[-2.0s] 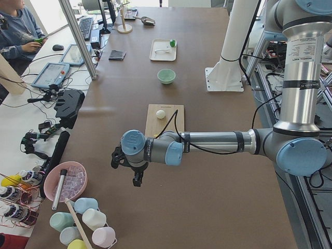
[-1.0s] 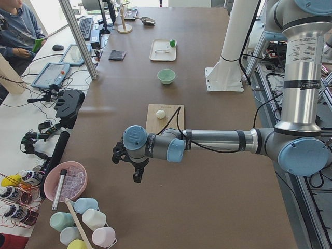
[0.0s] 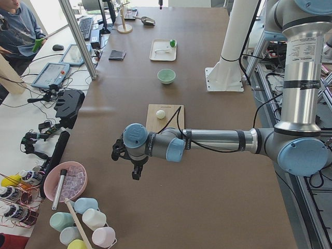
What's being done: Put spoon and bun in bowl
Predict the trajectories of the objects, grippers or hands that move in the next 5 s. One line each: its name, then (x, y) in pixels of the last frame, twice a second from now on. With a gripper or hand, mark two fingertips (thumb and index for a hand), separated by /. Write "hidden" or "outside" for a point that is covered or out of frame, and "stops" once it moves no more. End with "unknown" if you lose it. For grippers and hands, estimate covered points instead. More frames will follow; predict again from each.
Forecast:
hand on the left: (8, 50)/(11, 53) (4, 47)/(7, 49) (2, 50)/(4, 52) (15, 51)/(17, 54) (28, 51)/(31, 54) (42, 49)/(46, 51) (56, 48)/(61, 48) (59, 47)/(64, 47) stops
hand on the right: (43, 39)/(46, 40) (34, 39)/(41, 40) (37, 36)/(42, 38) (39, 38)/(44, 39) (40, 39)/(45, 39) (41, 39)/(45, 40) (42, 40)/(46, 40) (43, 40)/(46, 40) (43, 40)/(46, 40) outside outside
robot's left gripper: (138, 175)/(144, 157) (137, 172)/(143, 154) (138, 171)/(144, 154) (139, 169)/(146, 152) (139, 167)/(146, 151) stops
robot's right gripper: (160, 10)/(159, 5) (160, 10)/(159, 6) (160, 12)/(158, 9) (159, 20)/(158, 17) (158, 35)/(157, 31) (161, 48)/(160, 44) (161, 53)/(161, 50) stops

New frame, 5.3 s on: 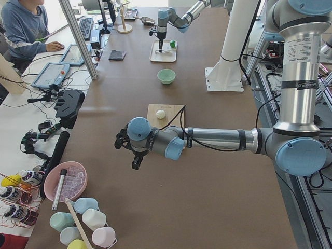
white spoon: (164, 50) (161, 54) (160, 58) (161, 65) (162, 72) (162, 73) (162, 74) hidden hidden hidden (162, 74)
round white bun: (161, 114) (161, 114) (161, 114) (161, 114) (161, 114) (161, 114) (160, 111) (160, 104) (159, 97) (162, 81) (171, 72)
hand on the left: (59, 47)/(64, 47) (59, 47)/(64, 47) (59, 47)/(64, 47) (59, 47)/(64, 47) (59, 47)/(64, 47) (59, 47)/(64, 47) (54, 46)/(59, 46) (43, 42)/(48, 43) (32, 38)/(36, 40) (26, 51)/(29, 56) (25, 50)/(27, 54)
robot's left gripper: (138, 165)/(145, 149) (137, 164)/(144, 148) (137, 162)/(144, 146) (138, 161)/(145, 145) (139, 152)/(145, 136) (149, 127)/(152, 114) (158, 122)/(161, 111) (162, 119)/(165, 110) (162, 107)/(163, 105) (165, 84)/(165, 82) (174, 72)/(174, 69)
robot's right gripper: (159, 52)/(160, 51) (158, 52)/(158, 52) (153, 59)/(154, 58) (155, 64)/(156, 64) (154, 66)/(157, 65) (155, 57)/(162, 54) (156, 48)/(162, 46) (158, 45)/(164, 42) (158, 45)/(163, 42) (157, 42)/(162, 39) (157, 41)/(162, 38)

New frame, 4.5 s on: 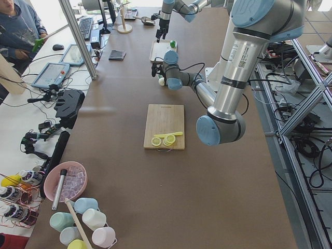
round white bun: (162, 81) (171, 72) hidden hidden hidden (169, 77) stops
hand on the left: (26, 51)/(29, 56) (25, 50)/(27, 54) outside outside outside (36, 53)/(39, 55) (52, 48)/(56, 50) (49, 46)/(53, 48) (42, 46)/(46, 47) (41, 44)/(44, 46) (43, 42)/(47, 44)
robot's left gripper: (165, 84)/(165, 82) (174, 72)/(174, 69) (172, 79)/(173, 68) (157, 100)/(160, 89) (143, 139)/(151, 126) (145, 167)/(153, 151) (146, 171)/(154, 154) stops
robot's right gripper: (157, 42)/(162, 39) (157, 41)/(162, 38) (157, 40)/(162, 36) (159, 29)/(162, 25) (161, 14)/(162, 10) (165, 8)/(164, 4) stops

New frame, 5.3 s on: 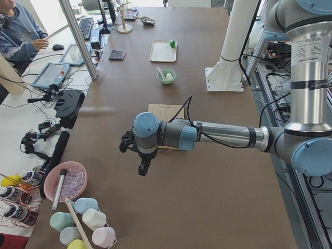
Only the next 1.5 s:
hand on the left: (45, 40)/(49, 43) (50, 43)/(55, 44) (56, 46)/(61, 46) (59, 47)/(64, 47)

